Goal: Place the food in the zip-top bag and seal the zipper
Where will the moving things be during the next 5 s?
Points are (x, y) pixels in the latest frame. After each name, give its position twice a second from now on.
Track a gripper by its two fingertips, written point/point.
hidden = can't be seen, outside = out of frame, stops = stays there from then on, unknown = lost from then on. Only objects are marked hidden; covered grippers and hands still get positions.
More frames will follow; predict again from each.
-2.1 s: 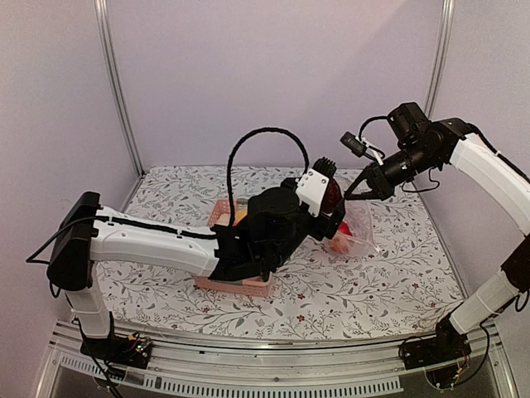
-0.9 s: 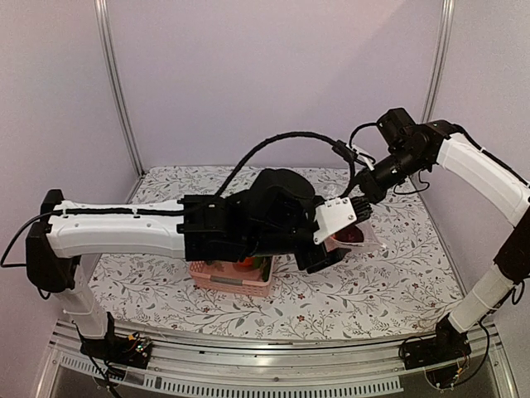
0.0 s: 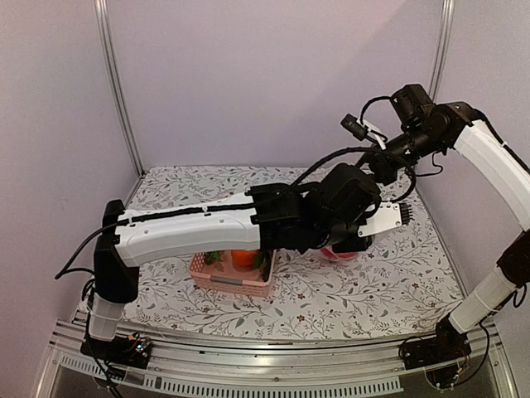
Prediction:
clear zip-top bag: (351, 221) (359, 204) (359, 205) (364, 178) (369, 194) (367, 216) (366, 223) (366, 226) stops
dark red fruit: hidden hidden hidden hidden (357, 198) (358, 216) (355, 222) stops
red apple: (341, 248) (352, 244) (360, 244) hidden (373, 212) (373, 230) (370, 235) stops
robot's left gripper: (366, 221)/(366, 221) (378, 196)/(378, 196) (374, 202)/(374, 202) (347, 178)/(375, 213) (249, 208)/(284, 229) (208, 225)/(239, 237) (220, 244)/(248, 253) (228, 242)/(257, 248) (231, 243)/(259, 248) (231, 246)/(258, 251) (223, 249)/(246, 254)
robot's right gripper: (349, 179)/(349, 179) (357, 150)/(357, 150) (360, 154)/(360, 154) (383, 139)/(383, 139) (366, 181)/(366, 181) (370, 190)/(370, 190) (372, 201)/(372, 201) (371, 203)/(371, 203) stops

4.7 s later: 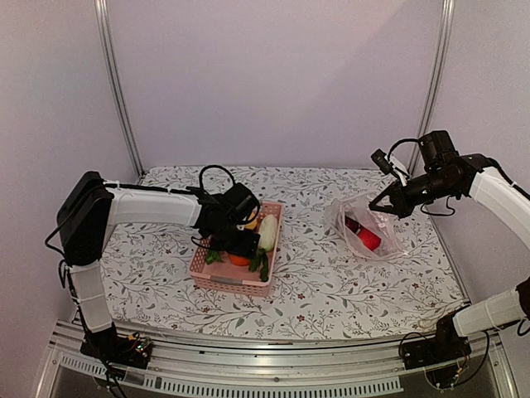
clear zip-top bag: (365, 227) (365, 228) (363, 226) (360, 224) (367, 231) (367, 233) (365, 232) (365, 228) (374, 186) (371, 211) (372, 214)
dark red fruit: (354, 226) (354, 226) (351, 224) (344, 227) hidden hidden hidden hidden (347, 198) (359, 209) (359, 214)
red apple: (369, 239) (369, 239) (367, 238) (362, 235) (358, 241) (355, 248) (354, 246) hidden (370, 199) (377, 216) (376, 216)
orange fruit: (241, 253) (231, 246) (240, 223) (294, 196) (360, 201) (365, 217) hidden (352, 251) (370, 213) (371, 227) (371, 231)
robot's left gripper: (229, 249)/(254, 254) (217, 248)/(241, 253) (219, 222)/(243, 227) (282, 189)/(307, 205) (349, 186)/(371, 217) (351, 196)/(369, 225) (339, 193)/(361, 229) (344, 186)/(369, 222) (266, 173)/(305, 195) (232, 205)/(263, 210) (226, 207)/(254, 210)
robot's right gripper: (371, 207)/(371, 207) (371, 207)/(371, 207) (366, 206)/(366, 206) (361, 200)/(361, 200) (361, 200)/(361, 200) (358, 199)/(358, 199) (357, 196)/(357, 196) (358, 193)/(358, 193) (387, 150)/(387, 150) (370, 190)/(370, 190) (372, 191)/(372, 191)

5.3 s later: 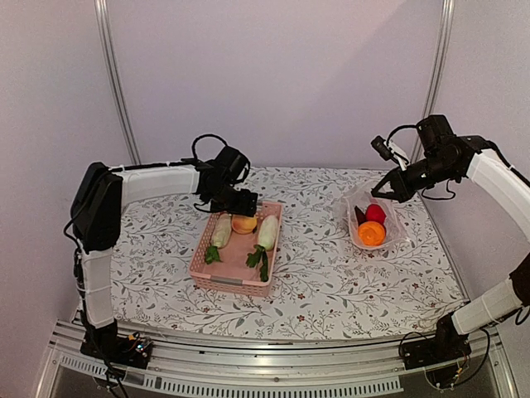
clear zip-top bag: (372, 216) (372, 216) (369, 220) (366, 227) (364, 236) (363, 237) (362, 237) (361, 239) (361, 240) (363, 237) (369, 231)
dark red fruit: (359, 216) (359, 216) (355, 220) (345, 231) (330, 248) (328, 251) hidden (328, 255) (327, 256) (328, 255) (343, 260)
red apple: (375, 216) (375, 216) (373, 219) (366, 228) (356, 243) (354, 248) hidden hidden hidden hidden (381, 269)
orange fruit: (371, 234) (371, 234) (369, 238) (365, 246) (360, 258) (357, 259) (354, 260) (352, 260) (351, 260) (350, 258) (368, 255)
yellow peach: (244, 221) (244, 223) (271, 203) (319, 187) (373, 197) (373, 217) hidden hidden hidden hidden (378, 237)
robot's left gripper: (229, 209)/(255, 212) (236, 218)/(256, 221) (235, 193)/(256, 196) (318, 176)/(339, 197) (377, 191)/(394, 220) (364, 191)/(386, 225) (392, 223)/(404, 265) (392, 232)/(404, 257) (377, 233)/(387, 247) (388, 250)/(389, 251) (406, 217)/(406, 217)
robot's right gripper: (373, 194)/(373, 194) (373, 194)/(373, 194) (373, 195)/(373, 195) (366, 198)/(366, 198) (365, 193)/(365, 193) (365, 191)/(365, 191) (363, 193)/(363, 193) (363, 194)/(363, 194) (362, 198)/(362, 198) (362, 195)/(362, 195) (367, 172)/(367, 172)

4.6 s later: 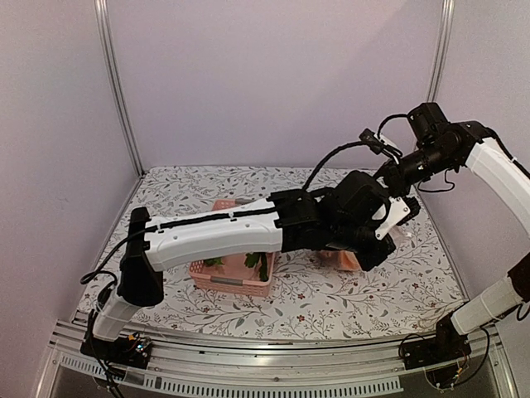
clear zip-top bag: (363, 236) (370, 230) (371, 226) (377, 217) (379, 199) (376, 187) (372, 205) (369, 212) stops
dark red fruit: (328, 255) (345, 260) (348, 261) hidden hidden (353, 188) (346, 210) (341, 219) stops
red apple: hidden (381, 269) (382, 267) hidden hidden (379, 197) (378, 216) (375, 226) stops
orange fruit: (350, 258) (371, 255) (365, 253) hidden hidden (365, 196) (361, 214) (358, 224) stops
yellow peach: hidden (378, 237) (360, 238) hidden hidden (356, 182) (350, 205) (344, 215) stops
white radish with green leaves: (219, 237) (219, 237) (219, 237) (219, 237) hidden hidden (219, 237) (219, 237) (219, 237) (221, 237) (226, 227)
robot's left gripper: (392, 247)/(392, 248) (404, 213)/(404, 213) (406, 213)/(406, 213) (404, 212)/(416, 232) (359, 240)/(386, 280) (245, 218)/(273, 226) (227, 225)/(252, 231) (221, 227)/(242, 230) (214, 227)/(234, 231) (215, 230)/(234, 234) (221, 228)/(235, 231)
robot's right gripper: (363, 192)/(363, 192) (368, 171)/(368, 171) (367, 169)/(367, 169) (370, 171)/(370, 171) (385, 165)/(385, 165) (383, 162)/(383, 162) (378, 178)/(378, 178) (375, 185)/(375, 185) (375, 189)/(375, 189) stops

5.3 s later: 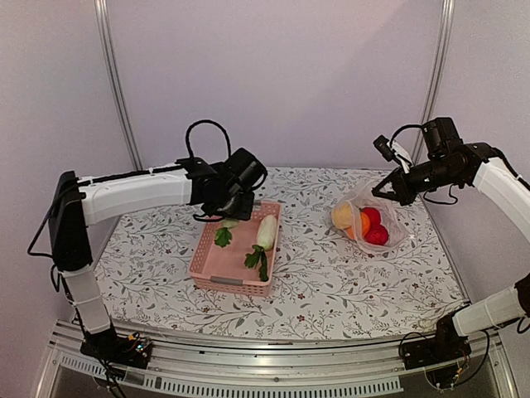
clear zip-top bag: (370, 217) (367, 225) (365, 235) (364, 238) (364, 238) (364, 238) (366, 230) (367, 219) (360, 224) (355, 229) (356, 231)
dark red fruit: (341, 221) (333, 237) (326, 249) (324, 253) (324, 254) (324, 254) (324, 249) (325, 243) hidden hidden hidden
red apple: (374, 229) (370, 241) (368, 250) (366, 252) (365, 252) (364, 252) (364, 254) (365, 256) (362, 245) (359, 237) (359, 238)
orange fruit: (357, 226) (352, 240) (347, 253) (346, 257) (346, 257) (345, 258) (347, 251) (349, 243) (348, 240) stops
yellow peach: (344, 216) (338, 230) (333, 242) (331, 246) (331, 246) (330, 247) (333, 239) (337, 228) (333, 228) stops
white radish with green leaves: (231, 216) (291, 184) (358, 188) (378, 205) (381, 221) (383, 237) (378, 239) (371, 237) (361, 244) (355, 249) (357, 251)
robot's left gripper: (230, 207)/(245, 210) (288, 172)/(304, 179) (358, 175)/(371, 197) (413, 201)/(419, 228) (420, 216)/(424, 242) (400, 217)/(404, 242) (396, 203)/(406, 240) (307, 168)/(333, 195) (244, 203)/(269, 205) (240, 230)/(261, 230) (244, 232)/(264, 230)
robot's right gripper: (373, 193)/(373, 193) (370, 190)/(370, 190) (369, 195)/(369, 195) (367, 198)/(367, 198) (367, 198)/(367, 198) (367, 197)/(367, 197) (367, 197)/(367, 197) (374, 178)/(374, 178) (373, 166)/(373, 166) (358, 197)/(358, 197) (359, 200)/(359, 200)

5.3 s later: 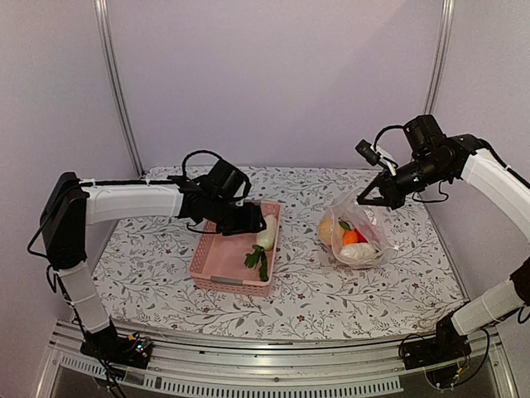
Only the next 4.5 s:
white radish with green leaves: (265, 243) (265, 243) (264, 244) (263, 242) (263, 241) (264, 241) (266, 241) (261, 238) (258, 208) (274, 179)
robot's left gripper: (246, 230)/(265, 228) (252, 229)/(270, 227) (257, 236)/(273, 233) (260, 233)/(272, 230) (250, 229)/(261, 226) (252, 231)/(267, 227) (262, 235)/(276, 232) (257, 235)/(270, 232) (250, 194)/(263, 191) (281, 160)/(295, 164)
robot's right gripper: (359, 201)/(359, 201) (361, 202)/(361, 202) (361, 204)/(361, 204) (361, 204)/(361, 204) (361, 205)/(361, 205) (361, 206)/(361, 206) (361, 207)/(361, 207) (361, 208)/(361, 208) (362, 209)/(362, 209) (367, 210)/(367, 210)

